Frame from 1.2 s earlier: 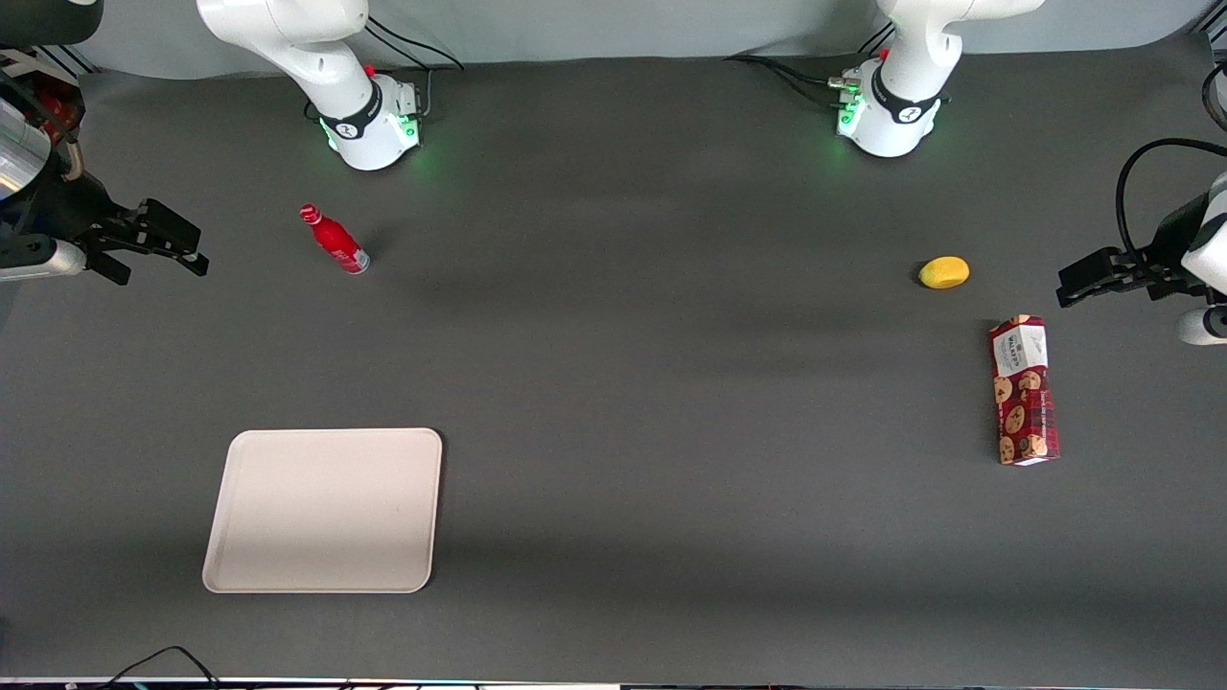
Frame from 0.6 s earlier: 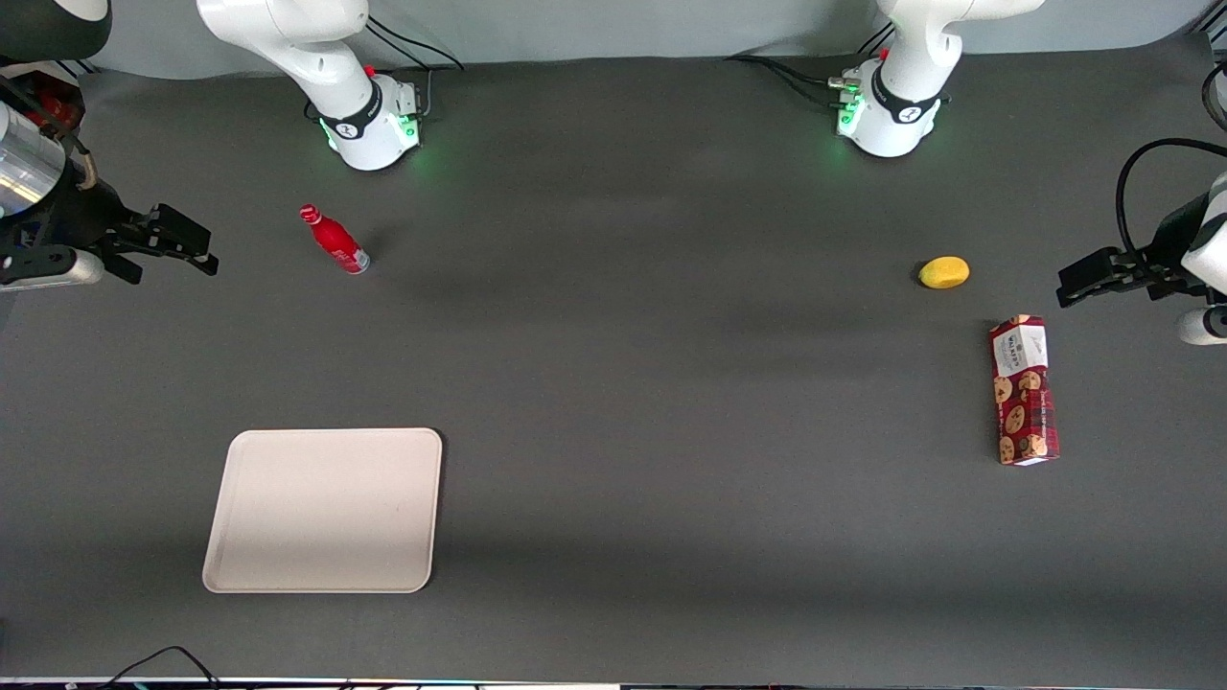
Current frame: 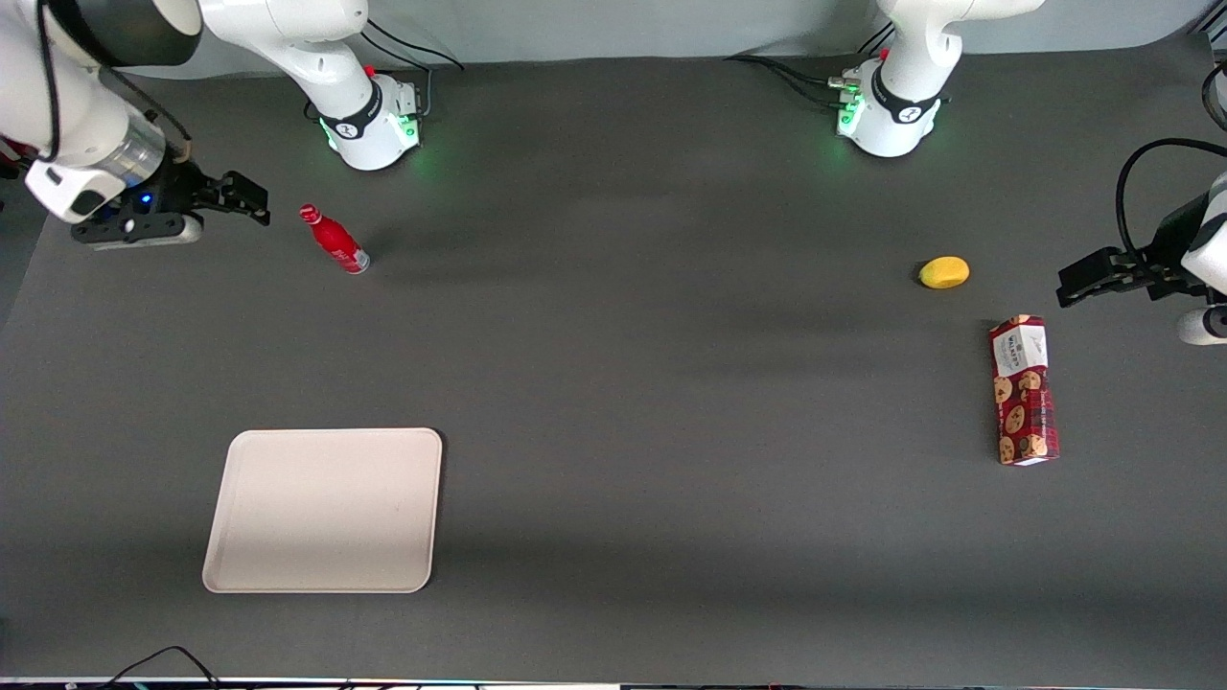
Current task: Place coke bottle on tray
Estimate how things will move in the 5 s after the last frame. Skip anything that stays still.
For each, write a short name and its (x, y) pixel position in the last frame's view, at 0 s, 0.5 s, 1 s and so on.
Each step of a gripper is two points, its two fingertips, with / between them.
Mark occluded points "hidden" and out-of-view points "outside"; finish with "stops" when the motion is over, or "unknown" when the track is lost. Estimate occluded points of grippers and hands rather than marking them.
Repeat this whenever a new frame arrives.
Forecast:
red coke bottle: (337, 241) (337, 241) (337, 241) (337, 241) (337, 241) (336, 241) (329, 243) (284, 258) (197, 319) (172, 389) (194, 450)
gripper: (206, 226)/(267, 220) (254, 216)/(306, 211) (271, 220)/(321, 215) (282, 224)/(330, 219) (291, 224)/(332, 221) (307, 225)/(325, 224) (303, 221)/(321, 220) (257, 229)/(279, 227) (136, 291)/(161, 283) (116, 394)/(139, 382) (156, 457)/(177, 444)

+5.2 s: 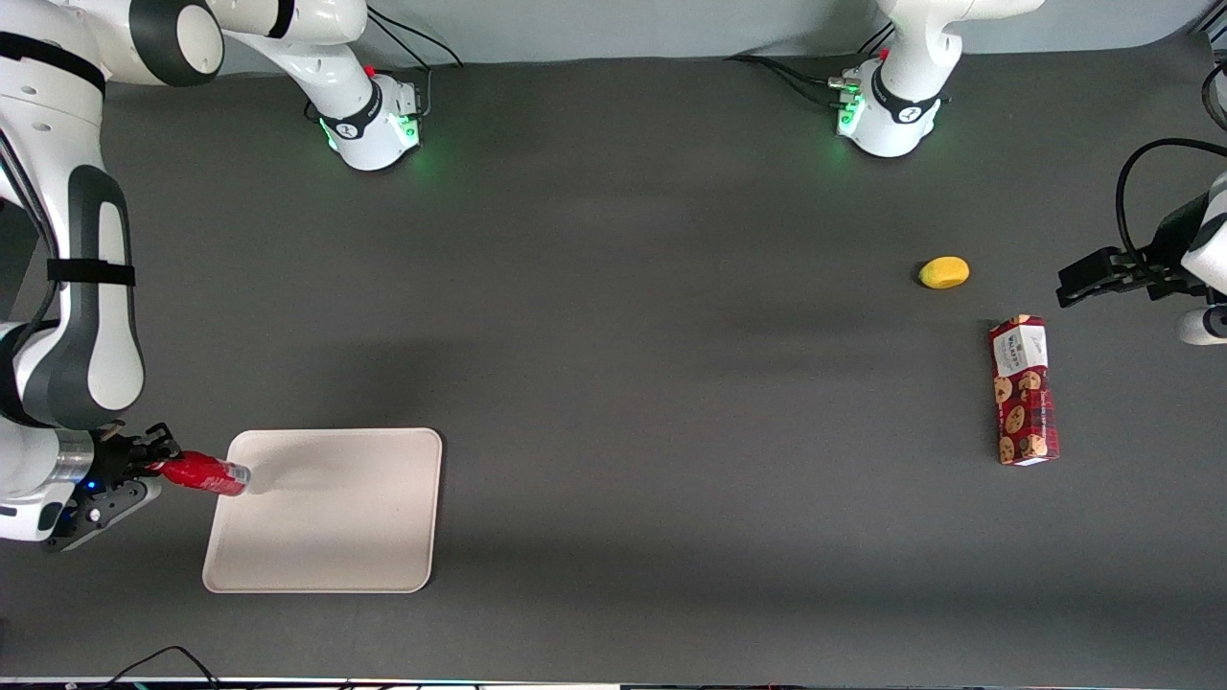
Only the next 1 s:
gripper: (160, 470)/(180, 457) (170, 488)/(190, 476) (158, 496)/(196, 473)

